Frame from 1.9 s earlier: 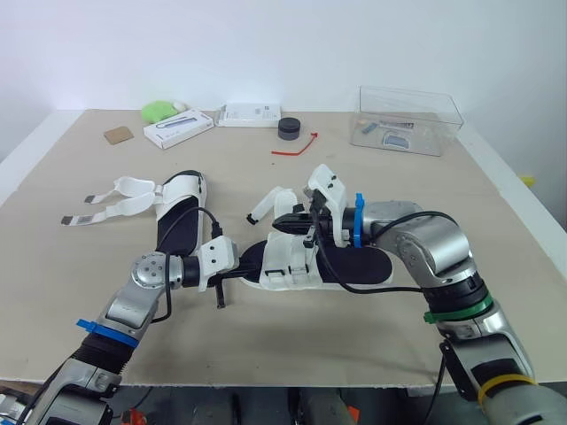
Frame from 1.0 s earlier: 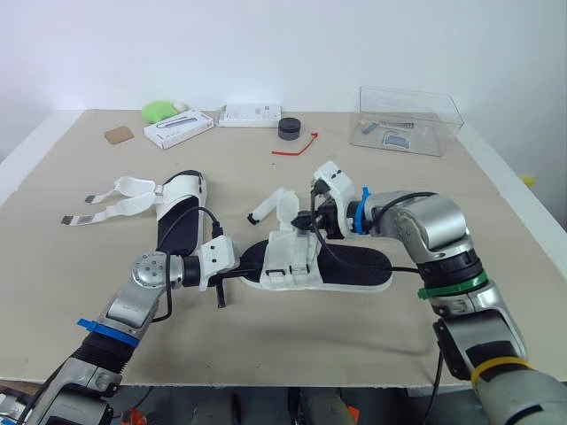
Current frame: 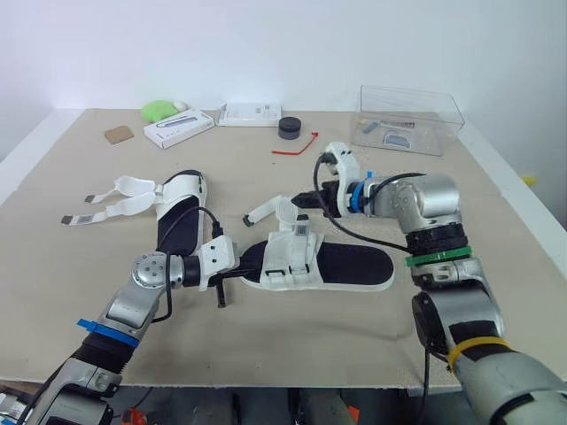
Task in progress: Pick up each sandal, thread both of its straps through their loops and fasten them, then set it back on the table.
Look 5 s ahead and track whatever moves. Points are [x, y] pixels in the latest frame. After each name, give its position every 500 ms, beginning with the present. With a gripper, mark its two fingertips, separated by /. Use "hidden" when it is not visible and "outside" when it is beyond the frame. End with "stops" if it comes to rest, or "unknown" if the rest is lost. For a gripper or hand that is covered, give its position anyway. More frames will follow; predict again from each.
right gripper: [291, 200]/[295, 203] [281, 209]/[289, 213] [267, 204]/[280, 214] [251, 182]/[268, 200] [251, 170]/[268, 192] [249, 170]/[267, 190] [246, 172]/[265, 191] [246, 173]/[264, 190] [249, 198]/[263, 202] [251, 222]/[262, 215] [256, 257]/[255, 254]

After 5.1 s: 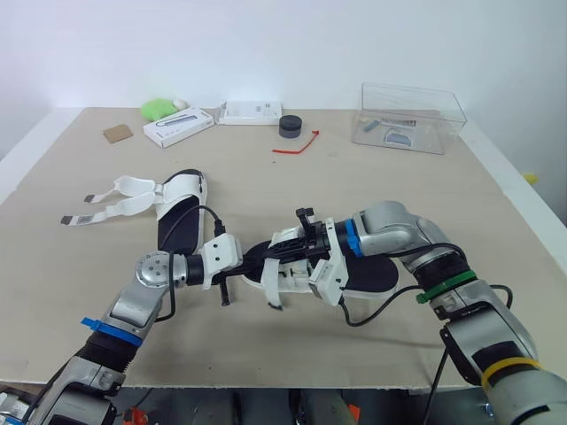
white and black strap sandal: [315, 267] [315, 267] [315, 267] [313, 265] [311, 257] [310, 253] stops
right gripper: [259, 259]/[257, 256] [291, 278]/[282, 249] [311, 310]/[302, 265] [302, 325]/[307, 288] [293, 316]/[302, 285] [287, 306]/[294, 290] [274, 253]/[279, 251] [268, 224]/[273, 226] [269, 229]/[274, 230] [271, 234]/[276, 235] [272, 239]/[276, 240]

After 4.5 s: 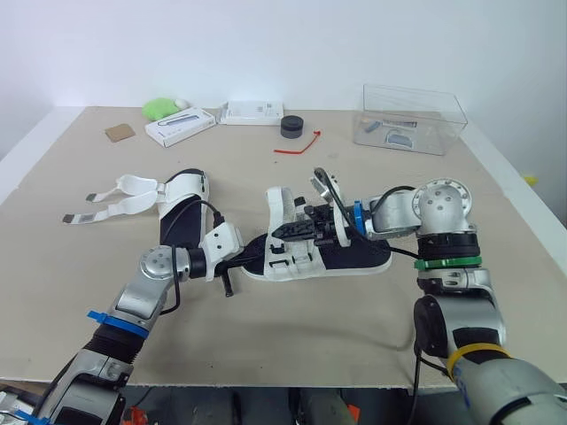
right gripper: [271, 234]/[276, 235] [272, 239]/[276, 240] [272, 245]/[277, 245] [273, 251]/[277, 250] [270, 254]/[275, 253] [265, 237]/[270, 236] [268, 235]/[273, 233] [269, 239]/[274, 238] [268, 249]/[273, 247] [267, 257]/[272, 254] [266, 265]/[271, 260]

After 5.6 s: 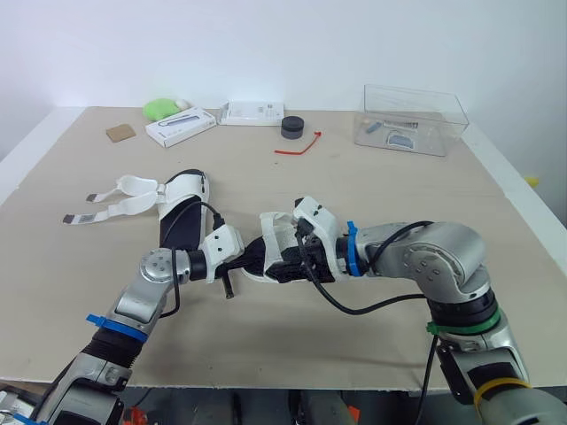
right gripper: [265, 274]/[270, 267] [283, 282]/[295, 255] [265, 259]/[283, 237] [257, 252]/[275, 236] [262, 241]/[268, 238] [263, 255]/[273, 244] [273, 259]/[290, 232] [278, 289]/[292, 260] [277, 307]/[290, 276] [274, 308]/[287, 281] [280, 313]/[289, 294]

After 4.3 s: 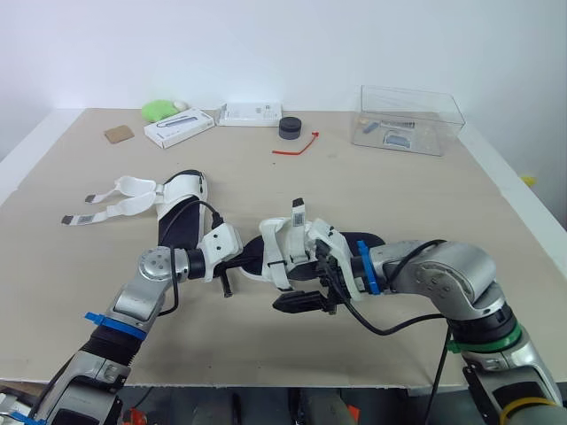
right gripper: [272, 305]/[286, 275] [278, 311]/[288, 289] [283, 316]/[290, 303] [292, 322]/[295, 307] [308, 326]/[302, 280] [297, 307]/[278, 282] [278, 300]/[271, 290] [264, 262]/[265, 256] [268, 232]/[272, 227] [264, 221]/[269, 218] [257, 211]/[261, 209]

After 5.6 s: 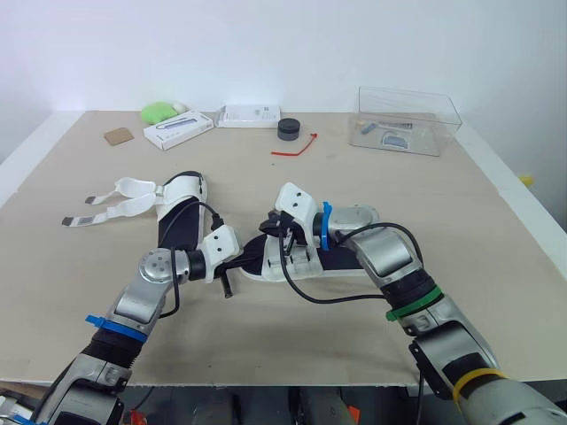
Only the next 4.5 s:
white and black strap sandal: [309, 251] [309, 251] [309, 251] [307, 251] [346, 229] [378, 220] [378, 221] [370, 218] [379, 222] [379, 222]
left gripper: [259, 259]/[258, 255] [258, 260]/[257, 256] [267, 269]/[253, 229] [265, 275]/[251, 233] [274, 270]/[257, 229] [283, 265]/[265, 225] [280, 258]/[260, 223] [272, 248]/[248, 219] [239, 212]/[174, 204] [221, 206]/[156, 204]
right gripper: [259, 228]/[263, 225] [320, 183]/[336, 160] [319, 250]/[317, 219] [314, 237]/[317, 238] [351, 220]/[356, 230] [384, 217]/[389, 225] [358, 227]/[366, 215] [307, 237]/[322, 194] [283, 254]/[278, 208] [277, 253]/[274, 209]

